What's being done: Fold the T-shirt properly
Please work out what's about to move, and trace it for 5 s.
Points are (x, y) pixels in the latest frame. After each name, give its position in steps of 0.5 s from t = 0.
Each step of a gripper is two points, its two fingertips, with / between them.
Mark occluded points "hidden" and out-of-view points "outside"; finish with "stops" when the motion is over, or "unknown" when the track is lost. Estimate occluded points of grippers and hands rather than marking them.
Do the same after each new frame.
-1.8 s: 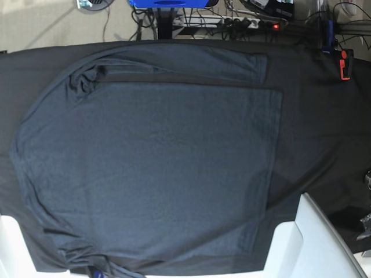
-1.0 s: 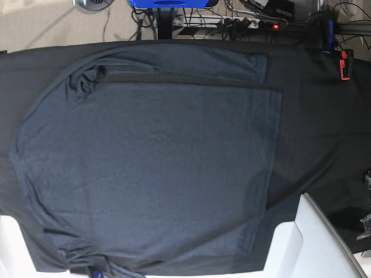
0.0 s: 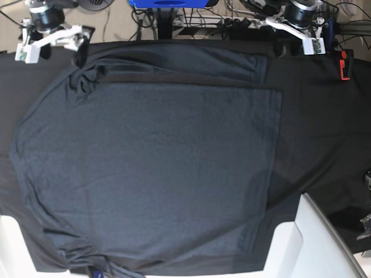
left gripper: (45, 59)/(79, 67) (47, 62)/(78, 70) (50, 64)/(77, 73) (55, 68)/(77, 76) (64, 71)/(79, 77) (73, 75)/(81, 78) (81, 76)/(88, 78) (70, 72)/(79, 72) (68, 71)/(75, 69) (69, 73)/(76, 71) (70, 76)/(77, 74)
right gripper: (278, 57)/(294, 56) (268, 59)/(283, 58) (258, 61)/(271, 60) (252, 62)/(263, 62) (253, 63)/(261, 63) (253, 64)/(259, 64) (253, 64)/(259, 64) (253, 64)/(259, 64) (253, 64)/(259, 64) (262, 65)/(276, 65) (274, 68)/(292, 67)

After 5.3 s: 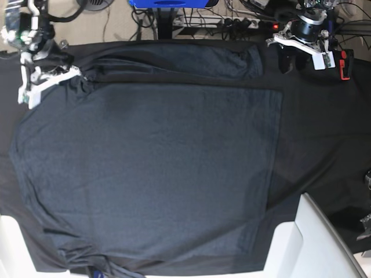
left gripper: (70, 79)/(77, 77) (70, 81)/(78, 79) (71, 83)/(78, 80) (72, 86)/(79, 82) (75, 89)/(82, 84) (80, 93)/(87, 87) (73, 96)/(78, 79) (73, 94)/(75, 71) (58, 96)/(59, 76) (56, 95)/(59, 83) (67, 94)/(72, 88)
right gripper: (284, 73)/(300, 70) (284, 73)/(300, 70) (283, 73)/(299, 70) (283, 73)/(299, 69) (283, 73)/(299, 69) (283, 73)/(299, 69) (260, 67)/(285, 64) (240, 71)/(266, 68) (235, 74)/(248, 74) (238, 74)/(245, 74) (241, 80)/(247, 80)

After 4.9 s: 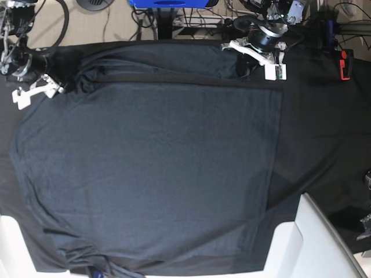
dark blue long-sleeve T-shirt: (151, 158) (150, 162) (149, 167) (148, 170) stops
left gripper: (67, 92)/(72, 86) (65, 102)/(70, 96) (62, 112)/(67, 107) (57, 122)/(62, 116) (42, 129)/(46, 122) (27, 135)/(30, 128) (19, 129)/(23, 121) (31, 139)/(38, 110) (34, 126)/(38, 119) (36, 127)/(40, 121) (36, 127)/(40, 121)
right gripper: (239, 76)/(246, 76) (246, 94)/(253, 95) (253, 113)/(259, 114) (260, 129)/(267, 130) (270, 136)/(279, 136) (279, 143)/(291, 141) (282, 97)/(299, 94) (279, 77)/(287, 75) (267, 79)/(279, 72) (265, 92)/(277, 86) (265, 110)/(275, 108)

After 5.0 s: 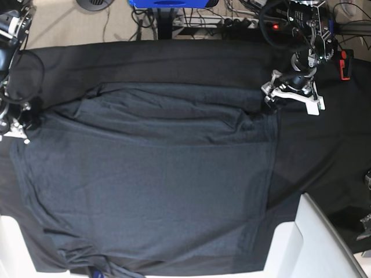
dark blue long-sleeve T-shirt: (148, 173) (149, 172) (151, 168) (151, 157) (150, 164) (149, 173) (149, 177) stops
left gripper: (36, 127)/(40, 121) (34, 127)/(38, 121) (27, 122)/(31, 116) (21, 111)/(25, 106) (27, 126)/(31, 121) (25, 139)/(29, 134) (24, 142)/(29, 137) (26, 146)/(30, 141) (28, 147)/(32, 142) (29, 155)/(31, 146) (26, 173)/(21, 146)
right gripper: (265, 110)/(275, 108) (273, 101)/(277, 103) (283, 95)/(287, 97) (287, 84)/(291, 85) (284, 100)/(288, 103) (278, 120)/(282, 124) (281, 127)/(284, 132) (277, 137)/(280, 142) (276, 140)/(279, 145) (271, 144)/(275, 150) (277, 153)/(280, 167)

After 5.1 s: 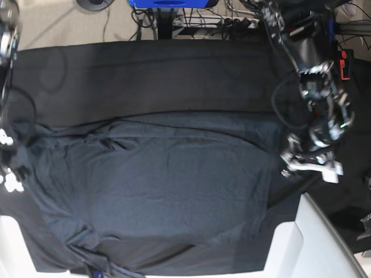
left gripper: (25, 177)/(19, 146) (64, 143)/(67, 127) (84, 140)/(90, 127) (93, 145)/(98, 137) (79, 157)/(84, 151) (57, 154)/(62, 147) (37, 140)/(43, 131) (20, 129)/(27, 120) (16, 131)/(21, 123) (17, 134)/(22, 126) (18, 133)/(22, 128)
right gripper: (278, 155)/(281, 170) (313, 102)/(315, 116) (325, 92)/(329, 99) (327, 91)/(332, 96) (326, 90)/(331, 96) (325, 90)/(330, 95) stops

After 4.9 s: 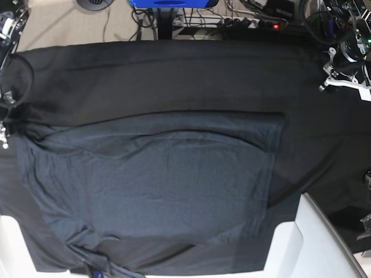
dark blue long-sleeve T-shirt: (148, 180) (148, 180) (148, 180) (148, 180) (148, 180) (150, 179) (151, 177) (152, 160) (153, 141) (152, 133) (152, 131)
left gripper: (17, 132)/(21, 126) (23, 138)/(27, 133) (24, 136)/(28, 131) (25, 134)/(29, 129) (25, 134)/(29, 129) (25, 134)/(29, 129) (15, 140)/(19, 134) (8, 112)/(12, 107) (13, 92)/(17, 86) (15, 79)/(19, 74) (15, 78)/(19, 72)
right gripper: (324, 87)/(329, 93) (324, 87)/(329, 93) (301, 100)/(306, 109) (277, 113)/(283, 125) (262, 130)/(268, 144) (266, 121)/(270, 127) (276, 121)/(279, 127) (283, 101)/(286, 107) (283, 75)/(286, 80) (282, 60)/(285, 66) (279, 60)/(283, 66)

